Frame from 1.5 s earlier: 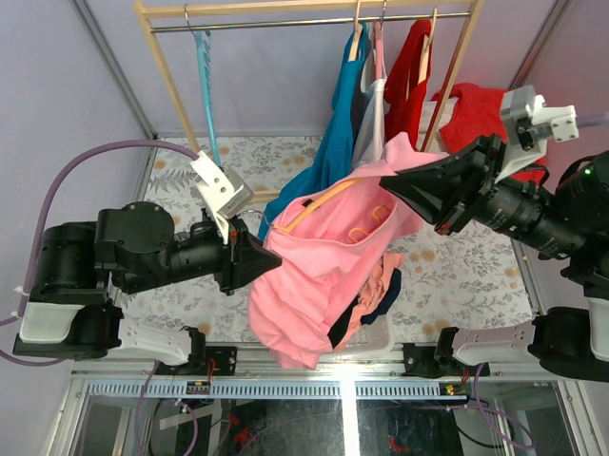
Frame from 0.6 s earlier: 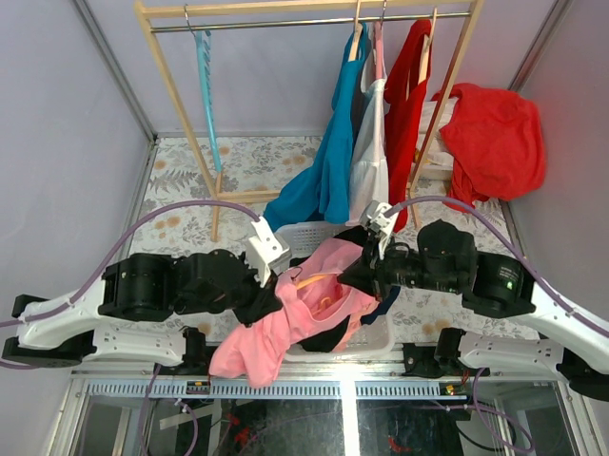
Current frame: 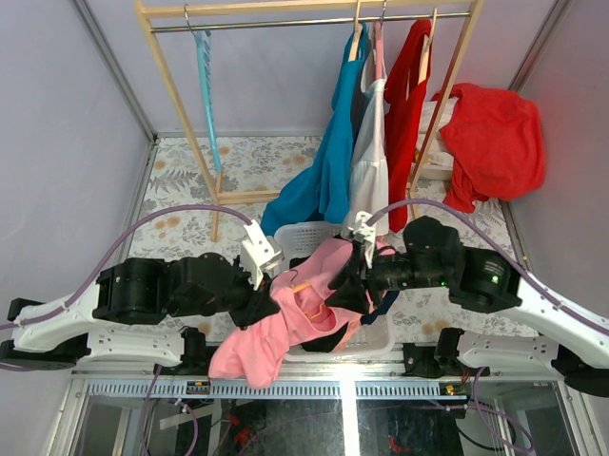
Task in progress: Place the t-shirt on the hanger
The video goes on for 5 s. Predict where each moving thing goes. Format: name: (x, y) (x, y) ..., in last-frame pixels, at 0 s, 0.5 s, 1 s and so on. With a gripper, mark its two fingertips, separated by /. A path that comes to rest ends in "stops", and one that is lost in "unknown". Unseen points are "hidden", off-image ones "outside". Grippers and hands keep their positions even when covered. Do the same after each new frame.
pink t-shirt: (297, 310) (296, 311) (296, 313) (298, 314) (306, 339) (330, 302) (335, 286) (335, 280) (334, 273) (331, 276) (328, 262)
orange hanger: (304, 299) (304, 302) (303, 304) (304, 306) (303, 308) (334, 272) (339, 253) (338, 246) (340, 242) (341, 244) (350, 225)
robot's left gripper: (281, 304)/(282, 307) (280, 307)/(281, 310) (280, 312)/(282, 315) (281, 312)/(282, 315) (280, 301)/(282, 306) (247, 266)/(257, 279) (252, 257)/(266, 268) (273, 255)/(286, 264) (271, 244)/(271, 244) (244, 231)/(244, 231) (208, 208)/(208, 208)
robot's right gripper: (323, 301)/(327, 286) (330, 279)/(336, 260) (320, 290)/(326, 263) (315, 299)/(318, 273) (316, 298)/(316, 295) (349, 266)/(350, 263) (353, 243)/(355, 240) (349, 240)/(351, 237) (357, 236)/(359, 233) (359, 240)/(361, 237) (376, 228)/(378, 225)

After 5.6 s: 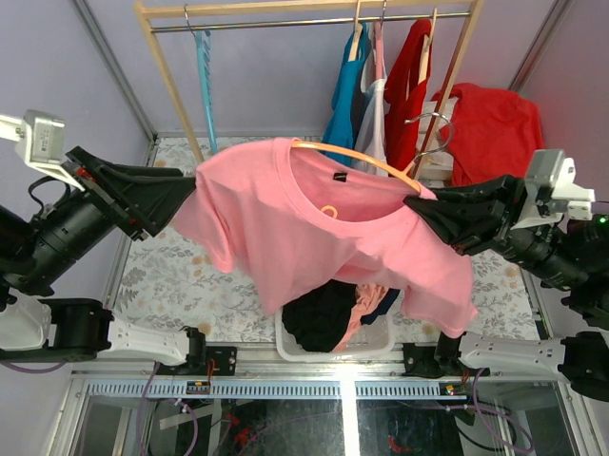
pink t-shirt: (322, 230) (328, 259) (335, 287) (341, 313) stops
orange hanger: (371, 190) (364, 216) (357, 243) (350, 266) (349, 267) stops
robot's left gripper: (189, 165)/(200, 171) (168, 165)/(180, 173) (237, 225)/(251, 240) (240, 252)/(253, 267) (262, 264)/(267, 269) (260, 261)/(267, 269) (268, 265)/(271, 268) (268, 262)/(271, 265) (270, 259)/(277, 267) (272, 262)/(274, 264) (274, 259)/(275, 261)
robot's right gripper: (402, 192)/(404, 188) (422, 199)/(424, 194) (387, 248)/(389, 244) (375, 263)/(376, 259) (372, 264)/(374, 260) (371, 266)/(373, 262) stops

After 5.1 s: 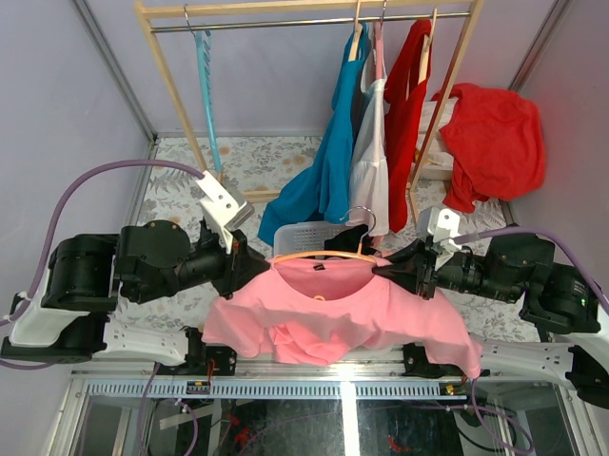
pink t-shirt: (337, 313) (337, 312) (339, 312) (340, 313) (340, 312) (337, 304) (334, 284) (343, 264) (342, 272) (324, 290) (329, 250)
orange hanger: (344, 267) (344, 266) (345, 266) (345, 268) (344, 270) (341, 265) (362, 243) (401, 226) (398, 234) (343, 239) (347, 185)
robot's left gripper: (274, 258)/(275, 260) (273, 254)/(274, 255) (272, 253)/(276, 256) (282, 254)/(282, 255) (289, 251)/(289, 251) (300, 259)/(302, 261) (303, 227)/(311, 237) (163, 177)/(165, 186) (200, 180)/(210, 196) (189, 196)/(203, 207) (209, 202)/(225, 212)
robot's right gripper: (368, 267)/(369, 263) (368, 264)/(369, 260) (368, 266)/(370, 262) (369, 267)/(371, 263) (367, 269)/(368, 265) (358, 264)/(359, 260) (379, 238)/(381, 234) (438, 202)/(440, 197) (407, 239)/(408, 234) (354, 238)/(356, 234) (375, 185)/(378, 182)

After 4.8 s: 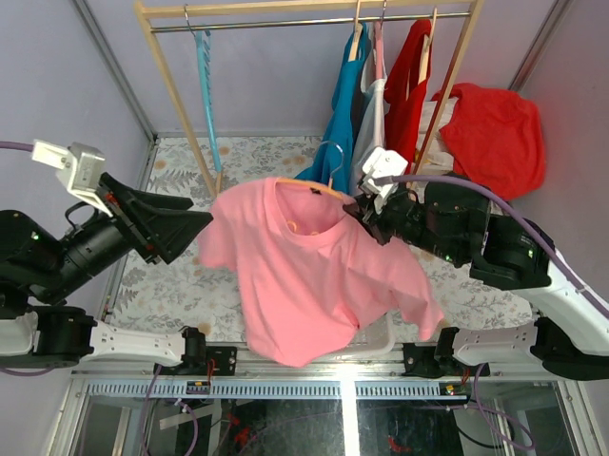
pink t-shirt: (313, 266) (354, 226) (368, 195) (320, 167) (270, 168) (271, 148) (278, 137) (277, 134) (274, 142) (275, 140) (284, 138)
orange hanger: (321, 204) (387, 155) (412, 124) (352, 94) (271, 91) (274, 71) (285, 58) (285, 53) (282, 66) (285, 67) (293, 62)
teal t-shirt: (324, 150) (325, 140) (325, 129) (332, 128) (339, 130) (340, 131) (341, 133) (341, 131) (341, 131) (344, 132) (352, 134)
robot's left gripper: (201, 198)/(217, 208) (208, 203)/(225, 213) (208, 205)/(224, 215) (205, 209)/(220, 218) (207, 212)/(222, 221) (201, 213)/(215, 222) (207, 216)/(221, 226) (212, 217)/(227, 227) (218, 216)/(234, 227) (221, 217)/(237, 227) (224, 217)/(241, 227)
robot's right gripper: (344, 204)/(346, 201) (422, 159)/(427, 157) (432, 148)/(437, 147) (340, 120)/(344, 118) (289, 110)/(293, 109) (290, 84)/(293, 82) (300, 66)/(303, 64) (299, 62)/(303, 61) (295, 75)/(299, 74) (302, 81)/(305, 79) (308, 70)/(311, 68)

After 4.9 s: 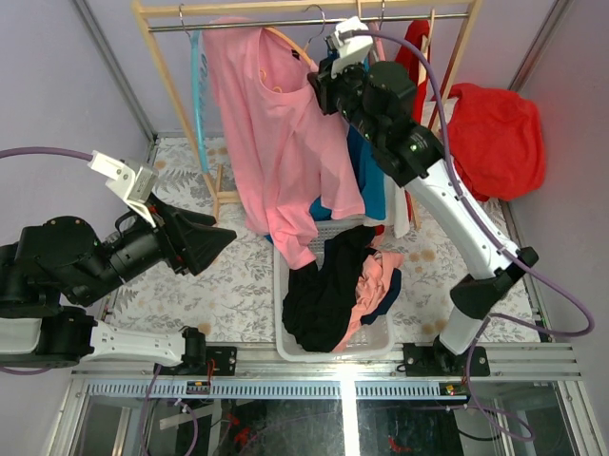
pink t-shirt: (285, 138) (283, 138) (279, 138) (277, 145) (287, 154) (293, 161) (289, 164) (287, 164) (290, 158) (293, 154) (294, 152)
orange hanger: (293, 63) (292, 60) (288, 59) (282, 70) (287, 69) stops
light blue hanger: (198, 91) (196, 89) (194, 88) (199, 90) (205, 87) (209, 86) (209, 87) (209, 88) (207, 88) stops
robot's left gripper: (224, 217)/(241, 227) (229, 215)/(246, 226) (230, 212)/(246, 222) (229, 212)/(246, 222) (228, 214)/(245, 225) (228, 217)/(245, 227) (234, 226)/(252, 236) (233, 240)/(268, 256) (236, 257)/(271, 266) (244, 250)/(279, 251) (233, 248)/(262, 239)
robot's right gripper: (309, 73)/(313, 71) (310, 68)/(313, 66) (305, 69)/(308, 67) (297, 80)/(300, 79) (294, 85)/(305, 79) (316, 94)/(337, 83) (328, 162)/(345, 151) (354, 220)/(382, 203) (365, 245)/(395, 236) (372, 253)/(402, 246) (372, 252)/(403, 245)

